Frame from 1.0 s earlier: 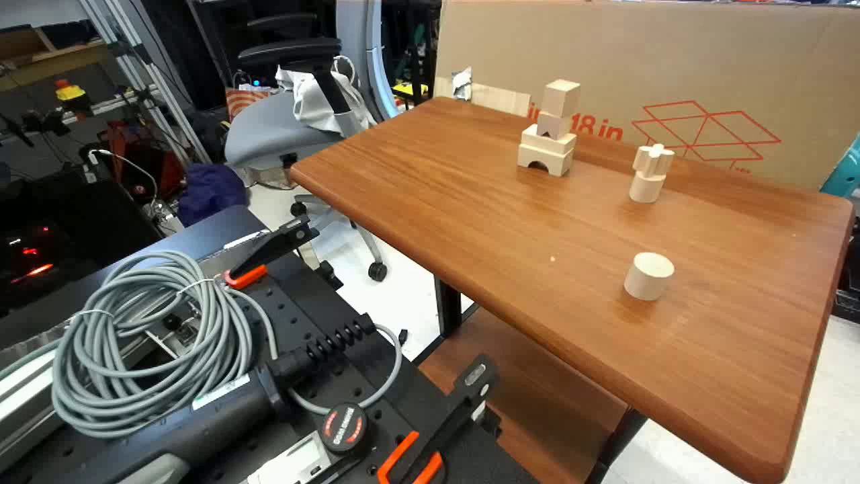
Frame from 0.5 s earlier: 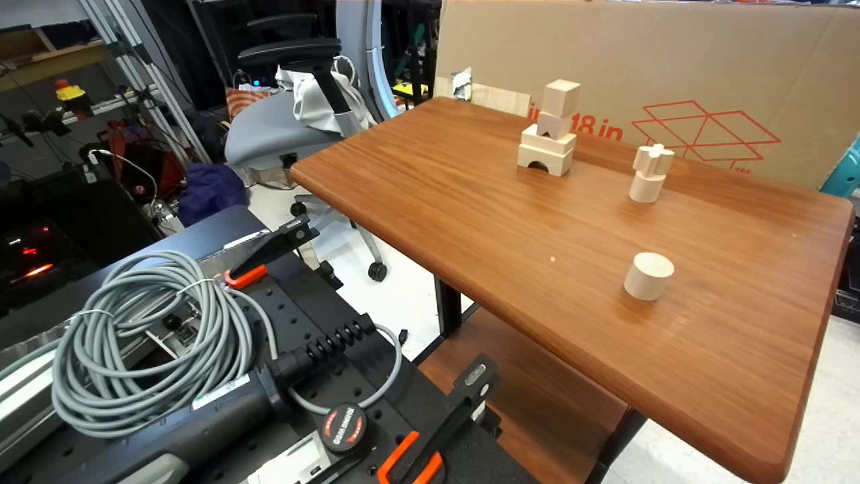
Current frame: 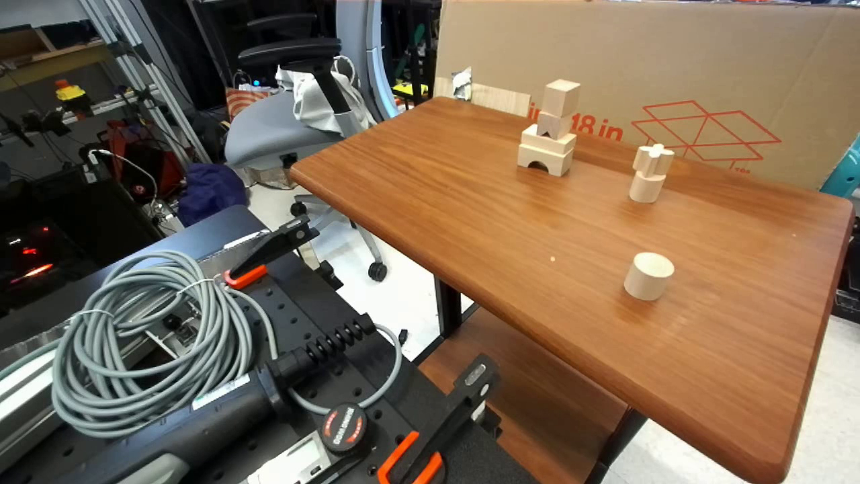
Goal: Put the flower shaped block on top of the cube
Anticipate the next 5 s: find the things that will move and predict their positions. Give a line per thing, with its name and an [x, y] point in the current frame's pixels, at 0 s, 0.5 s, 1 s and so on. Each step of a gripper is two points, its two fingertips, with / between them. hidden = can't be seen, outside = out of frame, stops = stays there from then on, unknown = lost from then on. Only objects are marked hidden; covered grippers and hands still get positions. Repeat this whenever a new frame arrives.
black two-finger gripper: outside outside outside outside outside outside outside [649, 30]/[820, 44] [645, 53]/[795, 75] [639, 87]/[758, 121] [635, 110]/[732, 149]

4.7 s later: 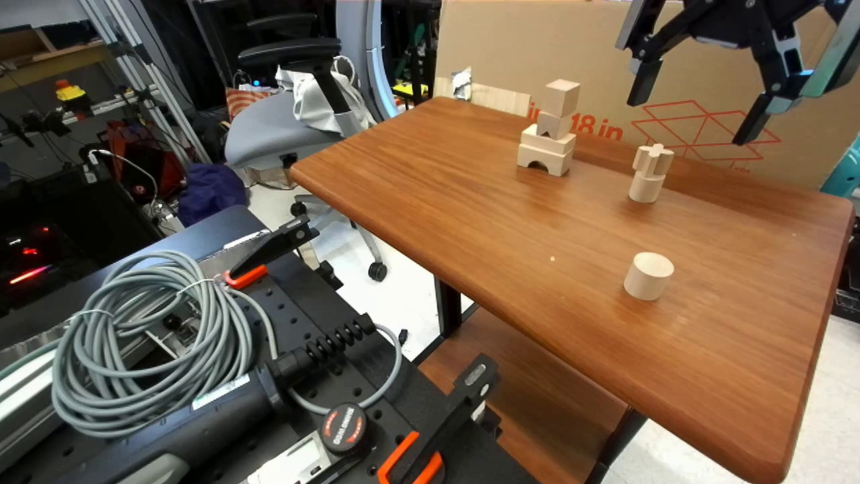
flower-shaped wooden block: [653, 160] [653, 160] [653, 160] [651, 156] [647, 96] [639, 38] [580, 32] [551, 58] [561, 62] [573, 67] [568, 70]
black two-finger gripper: [636, 104]/[740, 142] [634, 116]/[725, 154] [634, 131]/[706, 164] [640, 147]/[670, 163] [640, 85]/[666, 102] [635, 28]/[657, 45] [573, 24]/[592, 39] [547, 49]/[564, 65] [557, 53]/[576, 67] [569, 57]/[590, 72] [564, 60]/[584, 73]

